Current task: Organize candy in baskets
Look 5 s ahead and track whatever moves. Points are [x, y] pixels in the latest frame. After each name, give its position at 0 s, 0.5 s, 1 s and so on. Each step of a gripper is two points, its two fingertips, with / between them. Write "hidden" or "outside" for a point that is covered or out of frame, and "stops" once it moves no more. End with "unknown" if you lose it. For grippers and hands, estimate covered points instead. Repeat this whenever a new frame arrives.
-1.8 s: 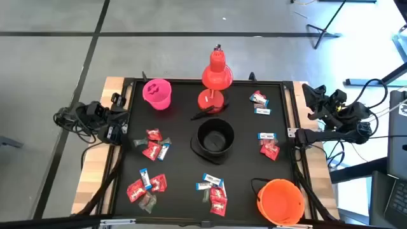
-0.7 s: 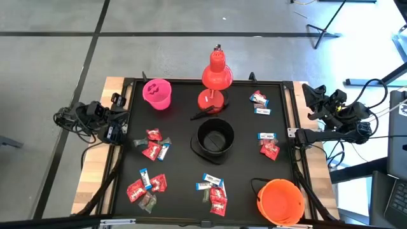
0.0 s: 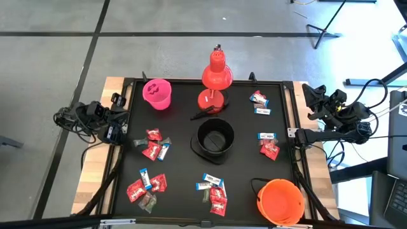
right gripper: [303, 84]/[303, 86] [303, 84]/[303, 86] [306, 83]/[305, 85] [310, 84]/[309, 86] [295, 86]/[293, 90] [273, 101]/[271, 109] [260, 123]/[260, 132] [264, 135]/[265, 144] [265, 138]/[268, 147] [264, 139]/[267, 146] [264, 141]/[265, 145]

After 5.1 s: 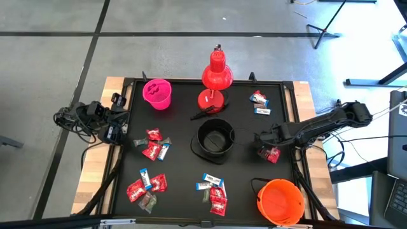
small pink wrapped candy: hidden [260, 134] [247, 119] [237, 119] [227, 118] [217, 117] [208, 118] [204, 119] [202, 119] [194, 114] hidden
left gripper: [128, 112]/[127, 114] [128, 112]/[127, 114] [128, 111]/[127, 114] [125, 104]/[125, 107] [137, 102]/[137, 105] [168, 104]/[169, 108] [190, 111]/[191, 120] [201, 115]/[202, 126] [203, 118]/[203, 122] [194, 114]/[194, 116] [165, 102]/[165, 103]
right gripper: [264, 142]/[265, 144] [260, 133]/[261, 135] [248, 119]/[248, 122] [238, 119]/[238, 122] [228, 119]/[228, 120] [218, 118]/[218, 120] [210, 119]/[210, 121] [206, 119]/[206, 121] [205, 118]/[205, 121] [209, 111]/[208, 120] [216, 104]/[214, 114]

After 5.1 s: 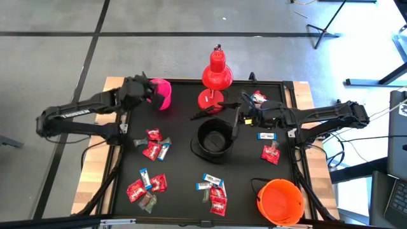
small pink wrapped candy: [274, 146] [274, 146] [274, 146] [274, 146] [274, 146] hidden hidden hidden [236, 116] [215, 128] [212, 132]
left gripper: [159, 99]/[159, 101] [157, 93]/[156, 96] [163, 90]/[158, 99] [169, 91]/[168, 102] [178, 106]/[178, 117] [183, 114]/[182, 124] [184, 115]/[183, 125] [185, 113]/[184, 123] [194, 116]/[193, 125] [209, 118]/[207, 129] [209, 122]/[207, 133]
right gripper: [218, 103]/[216, 113] [220, 104]/[219, 114] [229, 109]/[228, 119] [253, 124]/[254, 133] [267, 139]/[269, 147] [271, 141]/[273, 150] [272, 144]/[272, 147] [261, 135]/[262, 138] [237, 116]/[237, 119] [216, 128]/[216, 130] [213, 131]/[214, 133]

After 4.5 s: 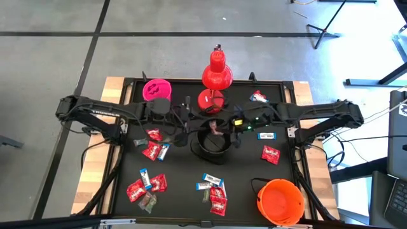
small pink wrapped candy: [215, 128] [212, 132] [209, 136] [207, 139] [207, 139] [206, 139] [206, 139] [206, 139] [202, 135] [186, 119] hidden
left gripper: [209, 118]/[207, 129] [209, 122]/[207, 133] [209, 125]/[207, 136] [209, 128]/[207, 139] [205, 127]/[203, 138] [204, 129]/[202, 140] [206, 132]/[205, 143] [206, 135]/[206, 142] [202, 134]/[202, 136] [179, 114]/[179, 116] [158, 97]/[158, 99]
right gripper: [216, 128]/[216, 130] [213, 131]/[214, 133] [210, 135]/[211, 137] [208, 138]/[209, 140] [208, 138]/[209, 140] [208, 138]/[209, 140] [207, 137]/[209, 139] [206, 135]/[209, 140] [207, 131]/[212, 139] [216, 122]/[220, 131] [223, 119]/[224, 128]

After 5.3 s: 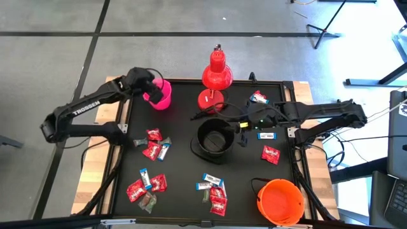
left gripper: [157, 94]/[157, 96] [165, 86]/[160, 97] [170, 96]/[168, 107] [175, 103]/[175, 113] stops
right gripper: [223, 120]/[225, 129] [252, 125]/[254, 133] [259, 135]/[262, 144] [264, 143]/[267, 151] [263, 140]/[266, 148] [267, 144]/[269, 152] [266, 144]/[268, 150] [265, 144]/[267, 149] [264, 140]/[266, 148] [264, 142]/[268, 151] [265, 145]/[268, 151]

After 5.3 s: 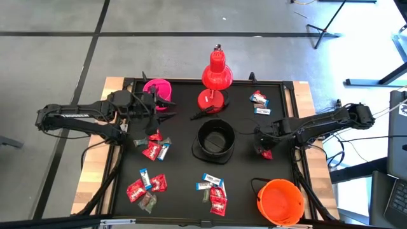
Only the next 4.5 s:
red candy packet: [266, 151] [262, 140] [241, 136] [216, 144] stops
left gripper: [177, 104]/[177, 114] [179, 108]/[178, 118] [181, 115]/[181, 125] [185, 122]/[183, 133] [186, 122]/[184, 133] [185, 120]/[183, 131] [174, 105]/[173, 116] [172, 91]/[172, 103] [165, 105]/[163, 115] [158, 124]/[154, 133]
right gripper: [265, 148]/[266, 149] [260, 138]/[261, 140] [245, 131]/[247, 134] [238, 129]/[245, 136] [237, 128]/[243, 135] [236, 128]/[241, 133] [247, 121]/[251, 126] [252, 103]/[254, 110] stops

